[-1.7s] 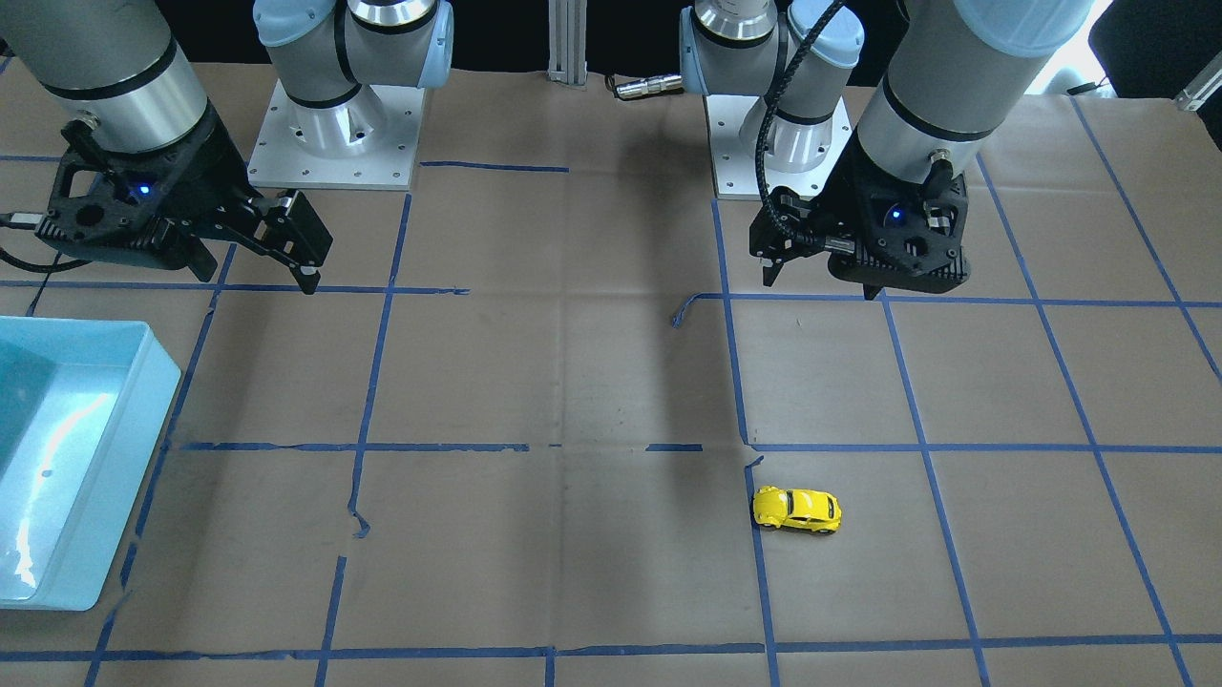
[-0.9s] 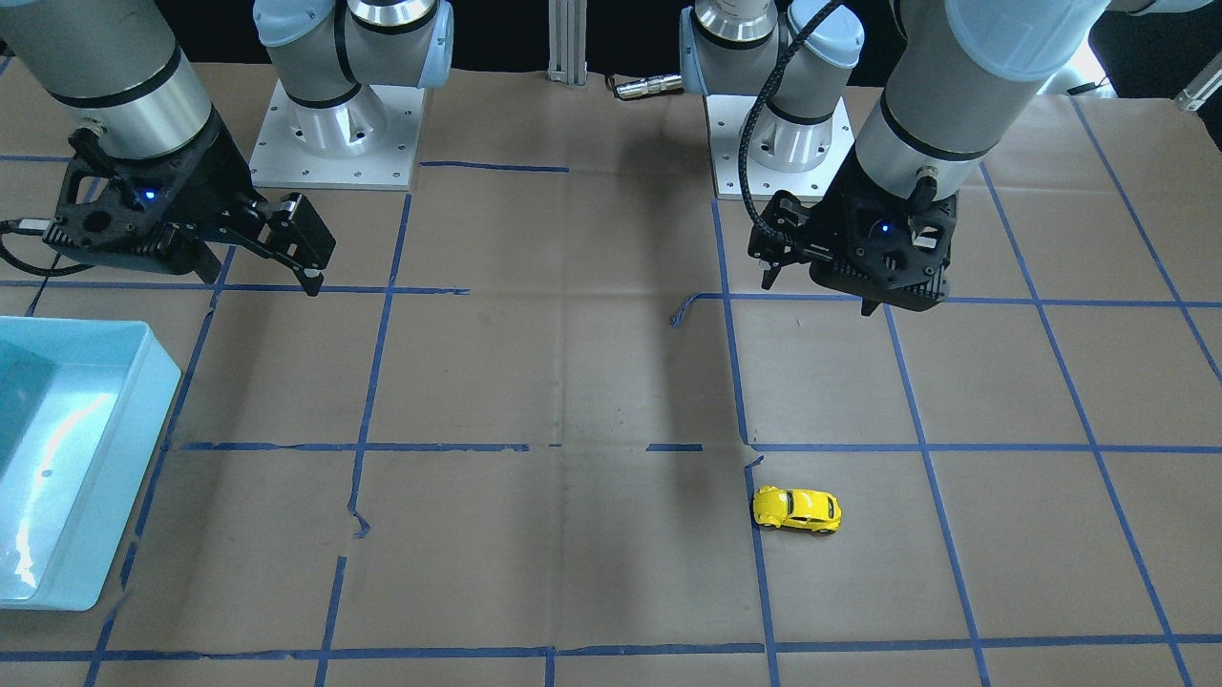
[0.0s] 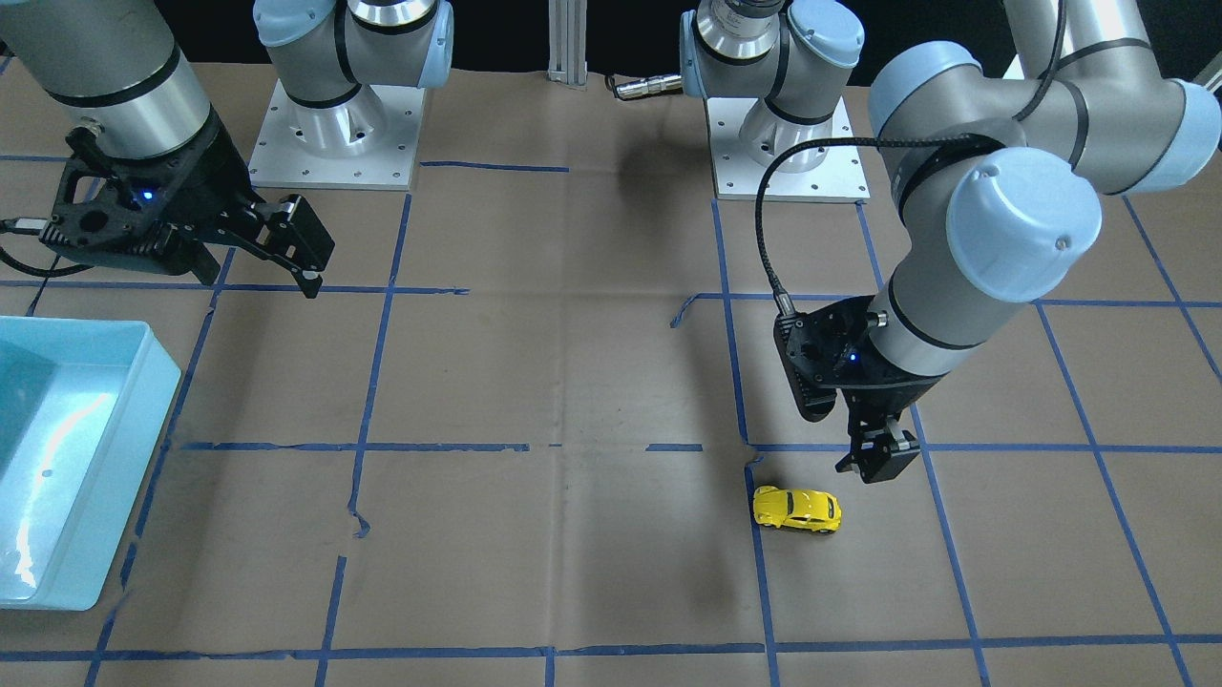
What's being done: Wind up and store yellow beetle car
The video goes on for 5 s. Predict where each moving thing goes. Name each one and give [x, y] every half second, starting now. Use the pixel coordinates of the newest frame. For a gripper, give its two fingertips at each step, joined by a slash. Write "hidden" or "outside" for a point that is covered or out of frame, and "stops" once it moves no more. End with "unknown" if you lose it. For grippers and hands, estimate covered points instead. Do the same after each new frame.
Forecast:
yellow beetle toy car: [796, 510] [796, 510] [796, 510] [796, 510] [796, 510] [787, 510] [778, 510] [773, 510] [770, 510] [773, 511] [779, 513]
robot's left gripper: [841, 463]/[812, 383] [830, 519]/[821, 441] [816, 543]/[812, 467] [805, 546]/[802, 474] [802, 541]/[800, 481] [802, 526]/[800, 496] [792, 522]/[788, 491] stops
robot's right gripper: [312, 290]/[219, 278] [312, 291]/[219, 278] [312, 291]/[219, 279] [314, 296]/[221, 284] [311, 303]/[218, 291] [311, 305]/[218, 292] [308, 310]/[215, 297] [307, 311]/[214, 299] [307, 325]/[214, 313] stops

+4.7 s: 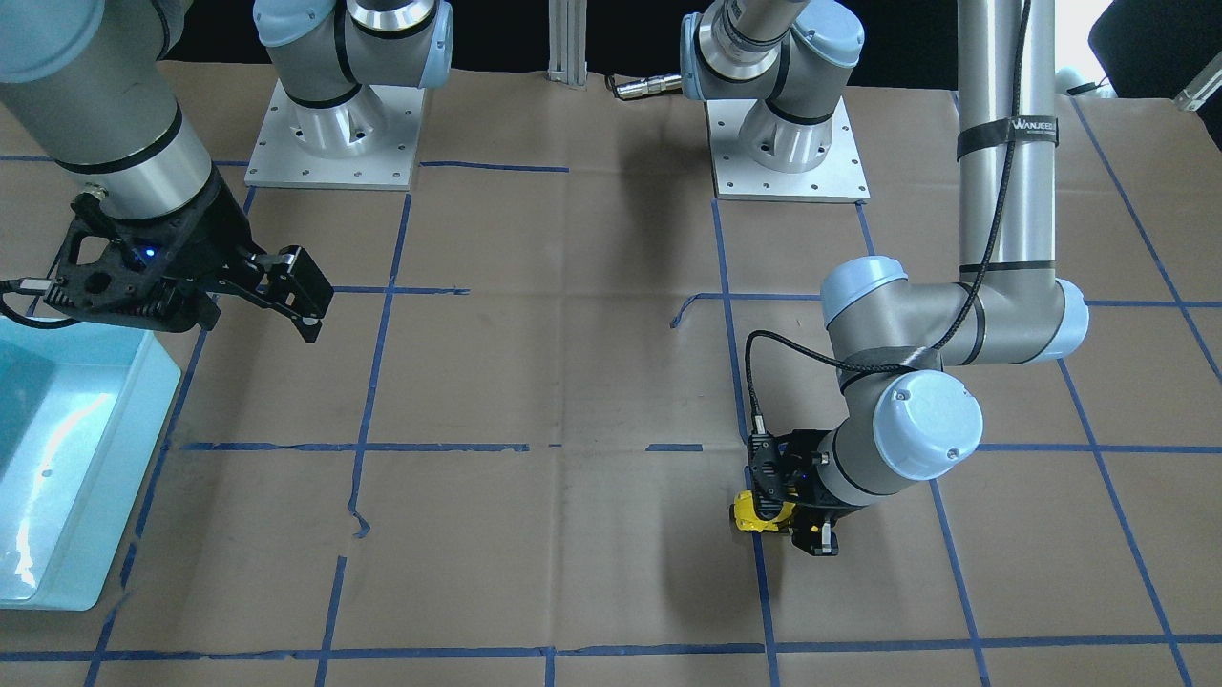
yellow beetle toy car: [775, 511] [783, 514] [790, 516] [799, 519] [809, 521] [819, 523] [830, 524] [840, 526] [848, 527] [855, 527] [863, 527]
robot's left gripper: [782, 524]/[778, 494] [785, 528]/[781, 497] [795, 530]/[790, 500] [805, 531]/[800, 501] [814, 535]/[809, 505] [827, 537]/[821, 506] [834, 537]/[828, 507] [848, 538]/[842, 508] [857, 539]/[850, 508] [863, 539]/[856, 509] [871, 539]/[864, 509]

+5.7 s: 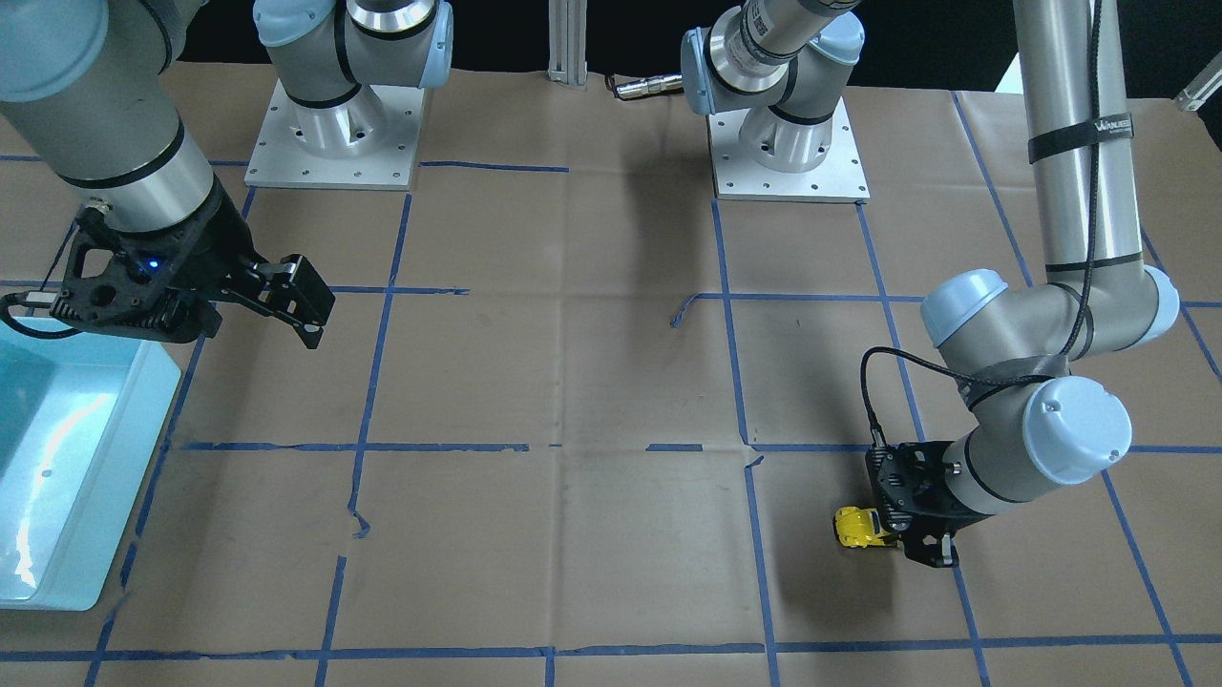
yellow beetle toy car: [878, 527] [890, 526] [901, 525] [910, 525] [918, 525] [926, 525] [926, 525] [728, 522] [436, 518] [295, 521] [227, 527]
robot's left gripper: [886, 539]/[879, 509] [896, 539]/[889, 509] [911, 538]/[903, 508] [921, 538]/[914, 508] [928, 538]/[920, 508] [937, 537]/[929, 508] [940, 538]/[932, 508] [954, 548]/[931, 481] [894, 479]/[842, 409] [905, 374]/[816, 338] [889, 321]/[798, 311]

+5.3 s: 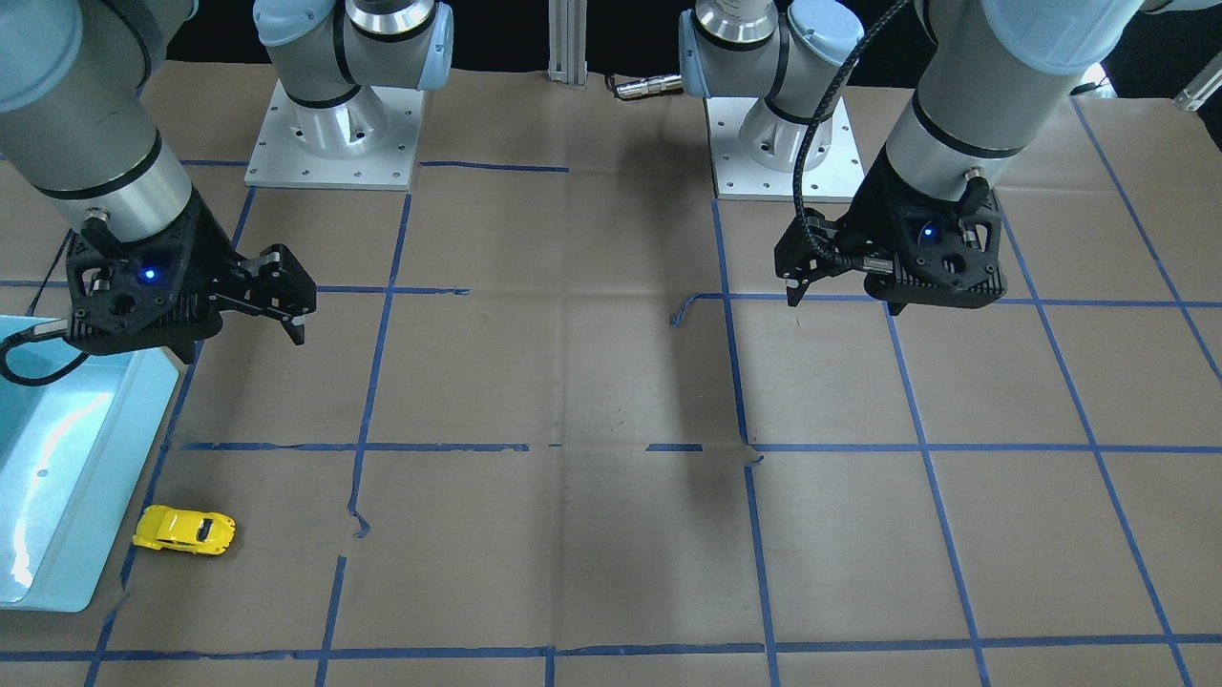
yellow beetle toy car: [185, 531] [185, 531] [185, 531] [185, 531] [185, 531] [185, 531] [184, 526] [177, 511] [170, 495] [114, 468] [56, 441]
robot's right gripper: [297, 338]/[198, 354] [270, 333]/[182, 389] [209, 395]/[144, 465] [176, 453]/[119, 522] [169, 480]/[114, 551] [181, 498]/[135, 570] [198, 504]/[158, 572] [194, 523]/[173, 559] [188, 482]/[163, 521] [74, 432]/[45, 473] [9, 399]/outside

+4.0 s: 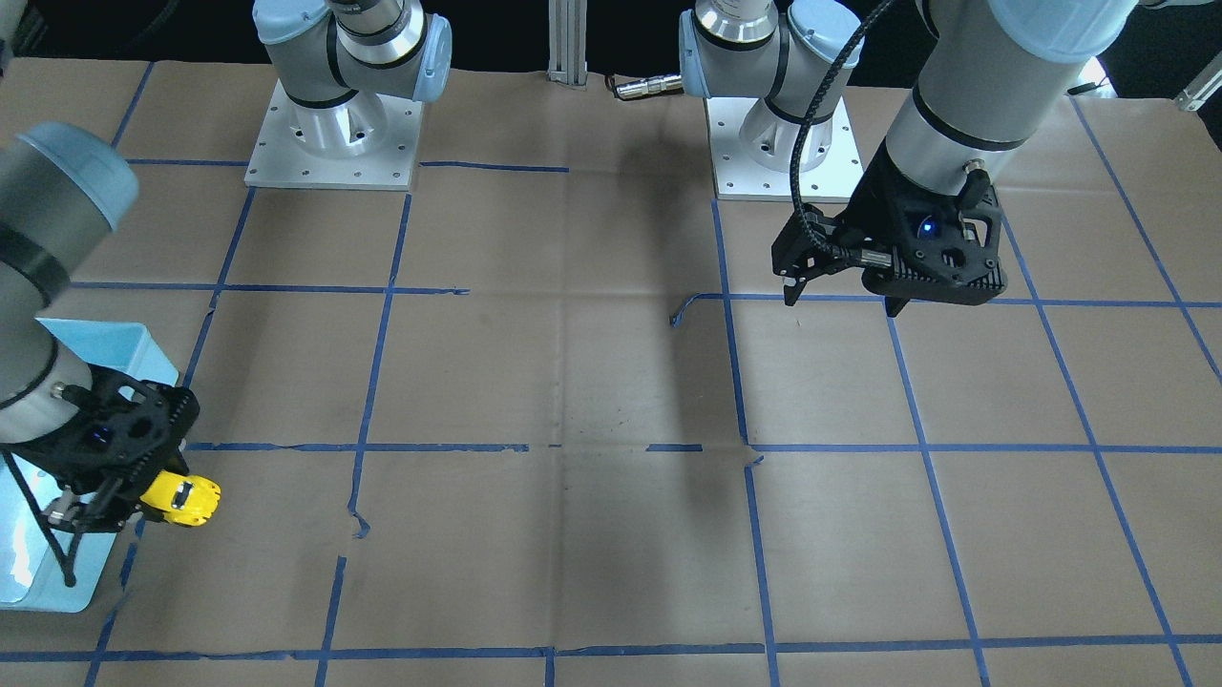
yellow beetle toy car: [170, 494] [111, 467] [53, 440] [3, 417] [10, 425] [17, 433] [24, 441] stops
robot's right gripper: [185, 479]/[159, 518] [69, 430]/[40, 472] [8, 398]/outside outside outside [13, 439]/outside [24, 447]/outside [4, 434]/outside outside [130, 303]/[24, 294] [318, 258]/[213, 262]

